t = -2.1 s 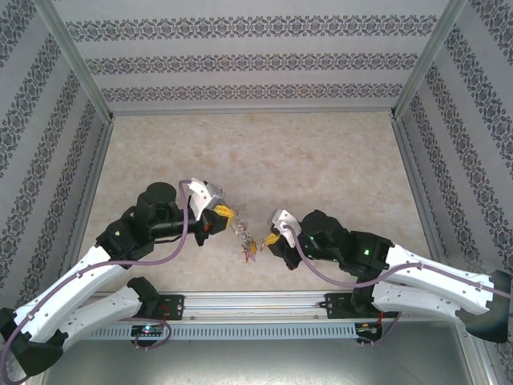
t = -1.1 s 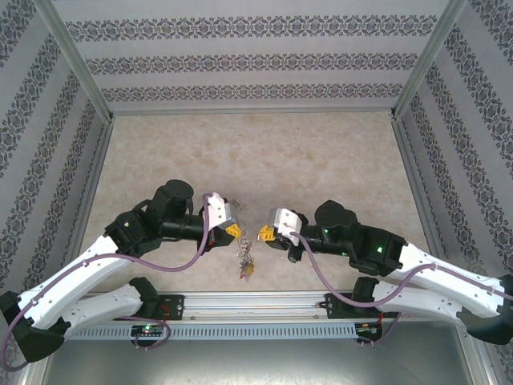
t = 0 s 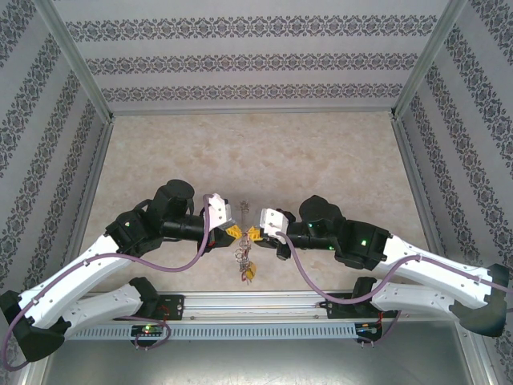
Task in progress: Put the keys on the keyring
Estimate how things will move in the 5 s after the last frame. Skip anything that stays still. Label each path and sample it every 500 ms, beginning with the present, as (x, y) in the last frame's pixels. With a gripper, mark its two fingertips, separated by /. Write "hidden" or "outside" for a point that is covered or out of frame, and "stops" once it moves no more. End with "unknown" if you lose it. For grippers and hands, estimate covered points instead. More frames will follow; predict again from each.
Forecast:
robot's right gripper: (249, 235)/(249, 234) (249, 234)/(249, 234) (248, 233)/(248, 232) (249, 228)/(249, 227) (247, 226)/(247, 225) (248, 225)/(248, 225) (246, 225)/(246, 225) (252, 223)/(252, 222) (257, 230)/(262, 220) (256, 242)/(259, 220) (248, 243)/(249, 225)

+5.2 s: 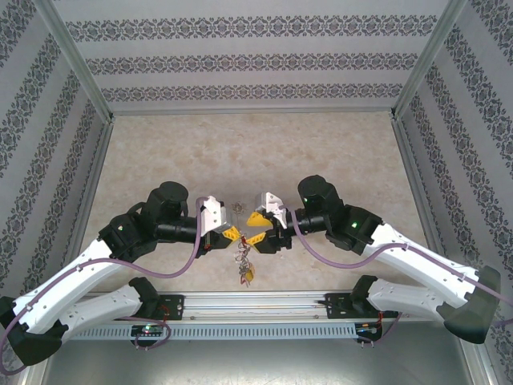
robot's right gripper: (247, 242)/(248, 226) (245, 239)/(245, 228) (245, 238)/(245, 232) (244, 238)/(244, 234) (245, 237)/(245, 236) (243, 236)/(243, 235) (243, 236)/(243, 235) (241, 235)/(241, 234) (245, 229)/(245, 229) (244, 235)/(245, 234) (242, 234)/(242, 234)

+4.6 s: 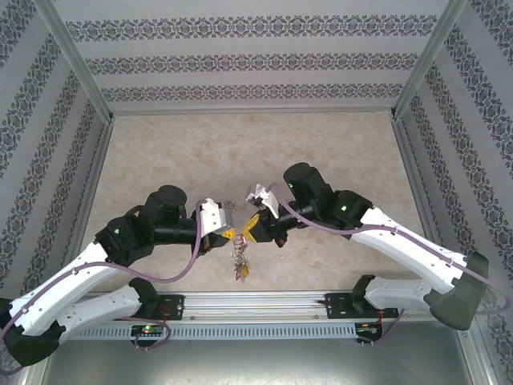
metal keyring holder with rings and keys: (236, 243) (236, 242) (234, 241) (234, 240) (233, 239) (234, 240) (241, 244) (244, 248) (245, 246) (246, 243) (247, 240)
red-headed key: (242, 239) (240, 237) (240, 236) (240, 234) (239, 234) (240, 238) (245, 245) (245, 249) (247, 248) (249, 245) (252, 242)
robot's left gripper: (235, 235)/(235, 235) (234, 234)/(234, 234) (234, 232)/(234, 232) (233, 231)/(233, 231) (233, 230)/(233, 230) (233, 231)/(233, 231) (240, 237)/(240, 237) (241, 239)/(241, 239) (241, 238)/(241, 238) (235, 224)/(237, 231) (246, 223)/(248, 232)
robot's right gripper: (244, 235)/(244, 234) (242, 234)/(242, 234) (240, 231)/(240, 230) (242, 227)/(242, 227) (241, 228)/(241, 227) (240, 229)/(242, 226) (259, 242)/(261, 225) (246, 244)/(247, 232) (244, 240)/(244, 239) (255, 230)/(255, 229) (255, 230)/(255, 229)

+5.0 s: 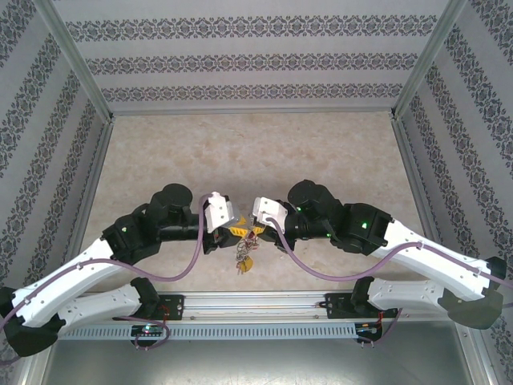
metal keyring holder with rings and keys: (247, 240) (252, 240) (252, 241) (250, 242) (253, 241) (258, 240) (254, 242) (251, 245) (254, 249) (256, 247) (256, 244)
red-headed key: (252, 242) (257, 244) (259, 248) (258, 249) (257, 247) (256, 245) (257, 250) stops
robot's left gripper: (246, 223)/(248, 232) (251, 229)/(251, 230) (250, 234)/(250, 234) (251, 236)/(251, 236) (255, 236)/(255, 236) (251, 228)/(252, 237) (254, 238)/(254, 238) (252, 243)/(252, 243) (254, 246)/(254, 246) (255, 244)/(255, 244) (256, 226)/(258, 236)
robot's right gripper: (255, 230)/(255, 229) (254, 231)/(255, 231) (254, 239)/(256, 230) (254, 239)/(254, 235) (258, 238)/(259, 238) (259, 236)/(259, 235) (258, 239)/(258, 239) (255, 246)/(256, 240) (255, 247)/(255, 240) (257, 245)/(257, 244) (260, 240)/(260, 239)

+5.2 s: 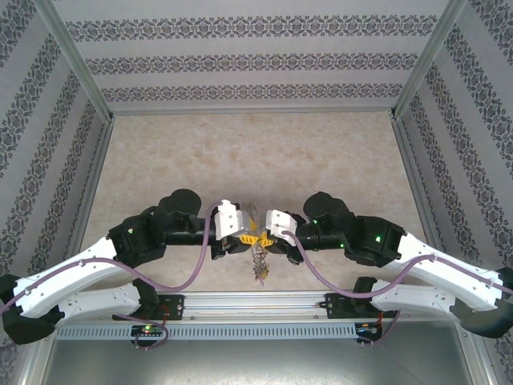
metal keyring holder with rings and keys: (256, 244) (256, 248) (257, 247) (257, 250) (257, 249) (257, 248) (255, 246) (255, 253) (253, 254) (257, 247) (259, 241)
robot's left gripper: (257, 229)/(258, 239) (255, 241)/(255, 241) (254, 247)/(254, 247) (257, 247)/(257, 247) (257, 236)/(257, 241) (257, 238)/(257, 243) (255, 243)/(255, 244) (255, 247)/(255, 247) (256, 243)/(256, 243) (257, 242)/(257, 242) (255, 228)/(256, 237)

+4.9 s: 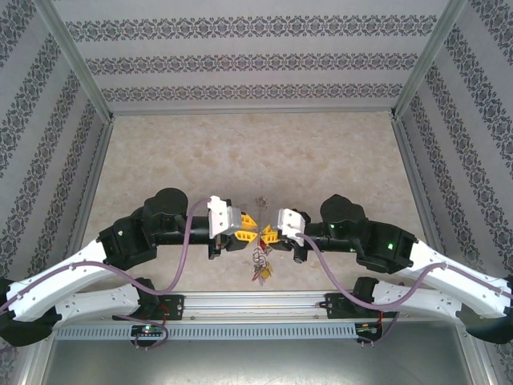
robot's left gripper: (257, 227)/(258, 235) (255, 231)/(256, 240) (255, 238)/(255, 238) (253, 238)/(253, 238) (258, 236)/(258, 236) (257, 225)/(258, 231) (256, 233)/(257, 239) (258, 238)/(258, 238) (257, 241)/(257, 241) (259, 238)/(259, 238) (255, 231)/(256, 236)

